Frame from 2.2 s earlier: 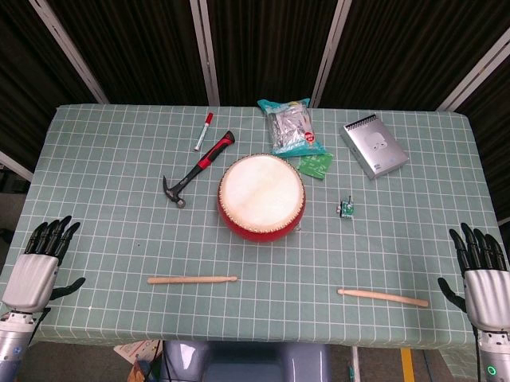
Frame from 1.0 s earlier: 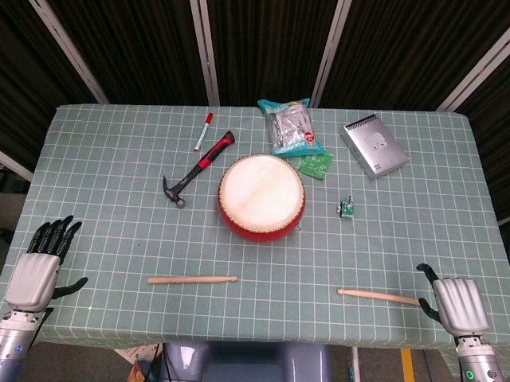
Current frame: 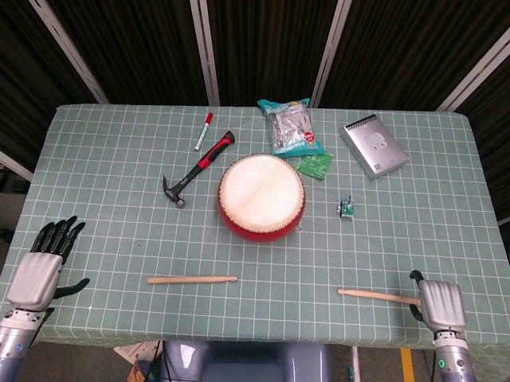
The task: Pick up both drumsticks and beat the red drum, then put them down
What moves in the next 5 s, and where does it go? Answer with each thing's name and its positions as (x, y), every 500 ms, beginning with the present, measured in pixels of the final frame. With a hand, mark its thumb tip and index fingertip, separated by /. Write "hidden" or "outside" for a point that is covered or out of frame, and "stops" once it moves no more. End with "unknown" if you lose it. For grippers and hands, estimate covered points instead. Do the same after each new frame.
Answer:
wooden drumstick: (382, 297) (382, 297) (382, 297) (382, 297) (382, 297) (383, 296) (381, 293) (378, 281) (381, 257) (387, 237) (388, 234)
left robot hand: (89, 280)/(84, 223) (90, 280)/(86, 224) (90, 280)/(85, 223) (90, 280)/(85, 223) (90, 280)/(85, 223) (90, 279)/(84, 222) (90, 279)/(85, 222) (91, 279)/(84, 222) (92, 278)/(85, 220) (106, 274)/(105, 222) (137, 275)/(138, 252)
right robot hand: (412, 305)/(411, 277) (410, 302)/(414, 292) (407, 307)/(411, 296) (405, 306)/(409, 293) (404, 305)/(407, 293) (404, 306)/(407, 297) (402, 304)/(406, 297) (401, 291)/(404, 284) (407, 269)/(411, 261) (413, 251)/(418, 242) (414, 248)/(419, 240)

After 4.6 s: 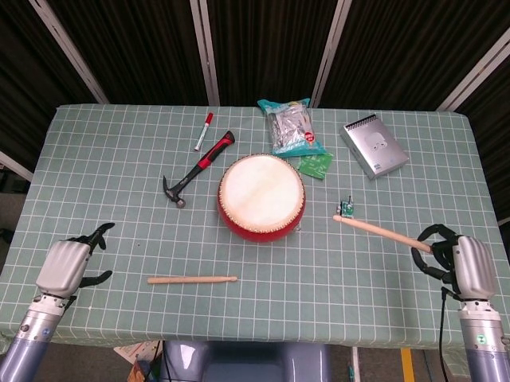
wooden drumstick: (192, 279) (192, 279) (192, 279) (192, 279) (193, 279) (194, 273) (183, 234) (152, 195) (146, 173) (146, 156) (139, 150)
wooden drumstick: (388, 234) (388, 234) (387, 236) (388, 236) (389, 236) (389, 236) (390, 227) (371, 207) (358, 193) (347, 183) (314, 173)
left robot hand: (112, 272)/(114, 224) (143, 276)/(143, 259) (157, 282)/(158, 268) (163, 284)/(163, 273) (165, 282)/(166, 273) (167, 275)/(167, 269) (153, 239)/(153, 231) (122, 206)/(120, 197) (118, 186)/(115, 177) (120, 170)/(117, 162) (114, 166)/(111, 157)
right robot hand: (414, 248)/(419, 240) (414, 248)/(419, 240) (413, 250)/(418, 242) (414, 250)/(418, 242) (414, 251)/(419, 242) (414, 251)/(420, 243) (416, 243)/(421, 234) (398, 220)/(403, 212) (384, 206)/(388, 198) (371, 196)/(376, 188) (339, 185)/(343, 177)

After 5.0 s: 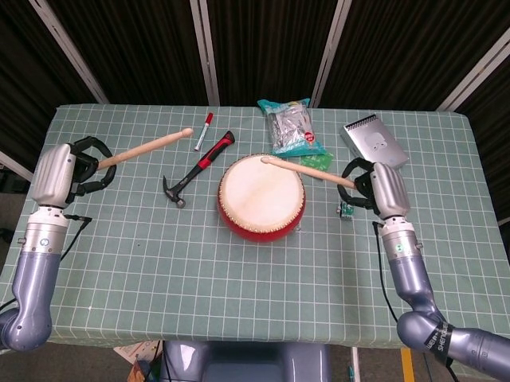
wooden drumstick: (139, 150) (134, 149) (132, 147) (135, 152) (146, 161) (175, 163) (202, 158) (210, 172) (194, 185) (182, 160) (167, 156)
wooden drumstick: (314, 173) (292, 166) (293, 191) (290, 207) (329, 177) (347, 166) (357, 161) (364, 162) (368, 166) (355, 168) (327, 183)
left robot hand: (114, 166)/(111, 157) (109, 164)/(106, 155) (107, 163)/(104, 154) (110, 166)/(107, 157) (119, 173)/(116, 165) (146, 172)/(145, 164) (173, 166)/(171, 158) (182, 176)/(182, 168) (168, 192)/(167, 185) (155, 167)/(154, 159) (141, 165)/(139, 157)
right robot hand: (339, 185)/(343, 177) (319, 177)/(323, 169) (318, 196)/(320, 187) (319, 204)/(317, 195) (355, 185)/(359, 177) (375, 177)/(379, 169) (384, 173)/(389, 164) (391, 174)/(396, 166) (395, 178)/(400, 169) (383, 180)/(388, 171) (354, 191)/(357, 183)

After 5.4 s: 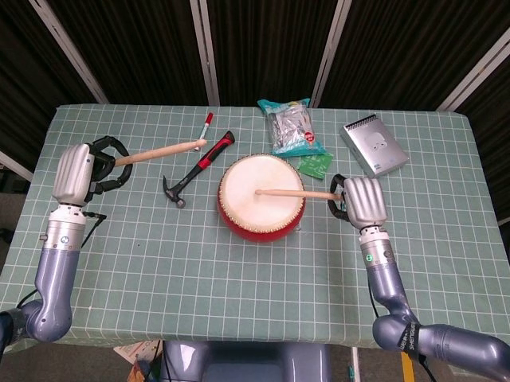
wooden drumstick: (155, 154) (157, 155) (174, 165) (195, 165) (196, 178) (196, 191) (186, 212) (168, 242) (168, 257) (179, 251) (179, 249)
wooden drumstick: (304, 194) (313, 187) (341, 172) (359, 166) (366, 169) (368, 176) (367, 199) (370, 233) (376, 258) (377, 263) (376, 258)
left robot hand: (130, 164)/(127, 156) (131, 165)/(129, 157) (146, 172)/(144, 164) (166, 170)/(165, 162) (169, 182)/(169, 175) (169, 194)/(168, 187) (157, 214)/(156, 206) (140, 244)/(140, 236) (139, 258)/(140, 250) (150, 267)/(150, 246) (147, 272)/(153, 232)
right robot hand: (330, 200)/(332, 192) (340, 193)/(341, 185) (369, 183)/(373, 174) (387, 179)/(392, 170) (394, 181)/(399, 173) (397, 189)/(401, 180) (396, 210)/(399, 201) (398, 240)/(399, 232) (402, 263)/(402, 255) (405, 267)/(404, 258) (414, 272)/(407, 233)

